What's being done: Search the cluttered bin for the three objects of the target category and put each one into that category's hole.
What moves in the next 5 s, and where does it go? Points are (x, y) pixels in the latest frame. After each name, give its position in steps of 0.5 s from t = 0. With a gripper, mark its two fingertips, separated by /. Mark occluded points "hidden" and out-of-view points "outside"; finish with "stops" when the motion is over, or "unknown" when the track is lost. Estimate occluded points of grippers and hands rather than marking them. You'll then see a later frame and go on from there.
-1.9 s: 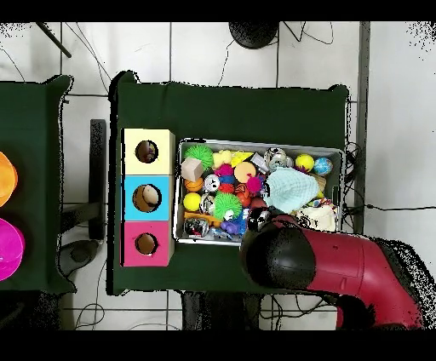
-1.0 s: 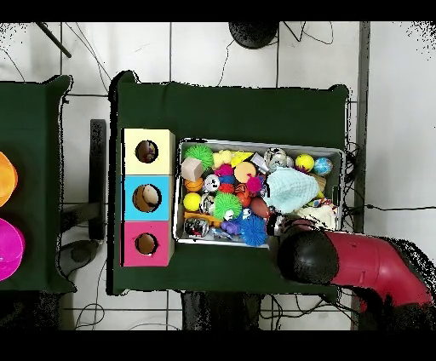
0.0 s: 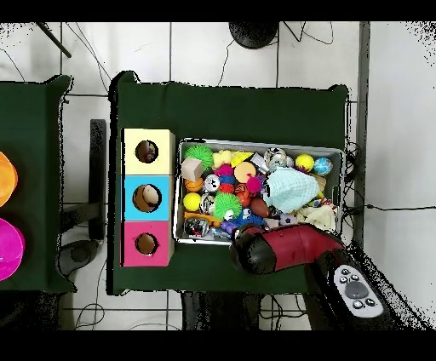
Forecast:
light blue cloth: (291, 189) (291, 189) (291, 189) (291, 189) (293, 186) (295, 183) (296, 180) stops
gripper: (243, 229)/(256, 227) (245, 223)/(257, 219) (252, 203)/(265, 199) (263, 187)/(276, 184) (268, 176)/(280, 170) (279, 169)/(290, 164) (292, 168)/(304, 164) (301, 170)/(314, 168) (302, 169)/(315, 170) (303, 169)/(308, 170) (302, 173)/(302, 173)

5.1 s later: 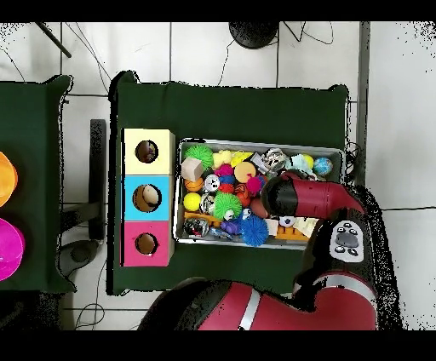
light blue cloth: (296, 179) (287, 188) (267, 203) (251, 215) (240, 220) (232, 223) (224, 223) (219, 223) (213, 223) (208, 223) (206, 222)
gripper: (302, 173)/(302, 173) (295, 183)/(295, 183) (275, 205)/(275, 205) (248, 214)/(248, 214) (230, 221)/(230, 221) (222, 225)/(222, 225) (206, 225)/(206, 225) (206, 217)/(213, 223) (198, 218)/(207, 226) (188, 229)/(199, 237) (192, 241)/(205, 249)

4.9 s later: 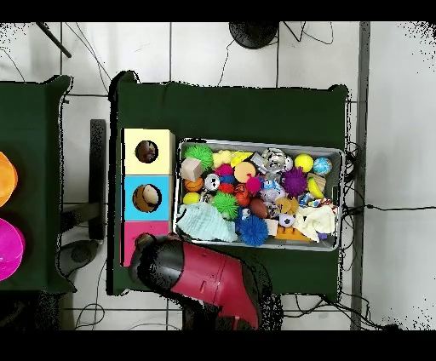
gripper: (188, 244)/(200, 252) (219, 217)/(232, 225) (257, 209)/(269, 217) (267, 210)/(278, 217) (270, 208)/(282, 214) (277, 202)/(289, 207) (286, 195)/(298, 201) (291, 194)/(302, 199) (295, 186)/(308, 190) (295, 176)/(308, 178) (298, 174)/(312, 176)

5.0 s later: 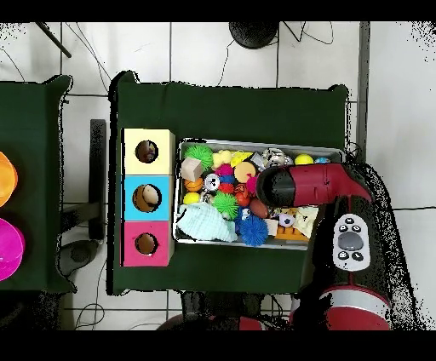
gripper: (297, 174)/(311, 176) (310, 178)/(324, 180) (314, 186)/(328, 188) (316, 200)/(329, 203) (316, 207)/(328, 210) (316, 209)/(329, 211) (317, 203)/(329, 205) (320, 197)/(332, 199) (325, 205)/(325, 205) (324, 203)/(324, 203) (322, 197)/(322, 197)

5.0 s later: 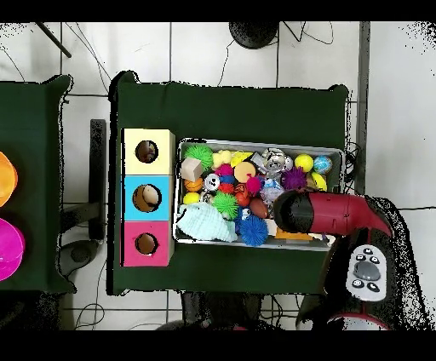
multicolored crumpled wrapper: hidden hidden hidden hidden (213, 193) (193, 194) (171, 196) (156, 197) (151, 195) (144, 185) hidden
gripper: (322, 196)/(322, 196) (310, 183)/(310, 183) (281, 177)/(281, 177) (241, 180)/(241, 180) (203, 186)/(203, 186) (184, 189)/(184, 189) (166, 190)/(166, 190) (158, 194)/(158, 194) (153, 190)/(153, 190) (146, 173)/(146, 173) (131, 150)/(131, 150)

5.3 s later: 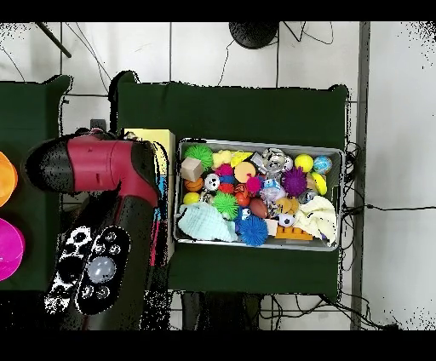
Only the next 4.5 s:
gripper: (128, 138)/(128, 138) (130, 119)/(130, 119) (151, 104)/(151, 104) (157, 115)/(157, 115) (156, 133)/(156, 133) (151, 143)/(151, 143) (144, 152)/(144, 152) (141, 153)/(141, 153) (144, 148)/(144, 148) (156, 152)/(156, 152)

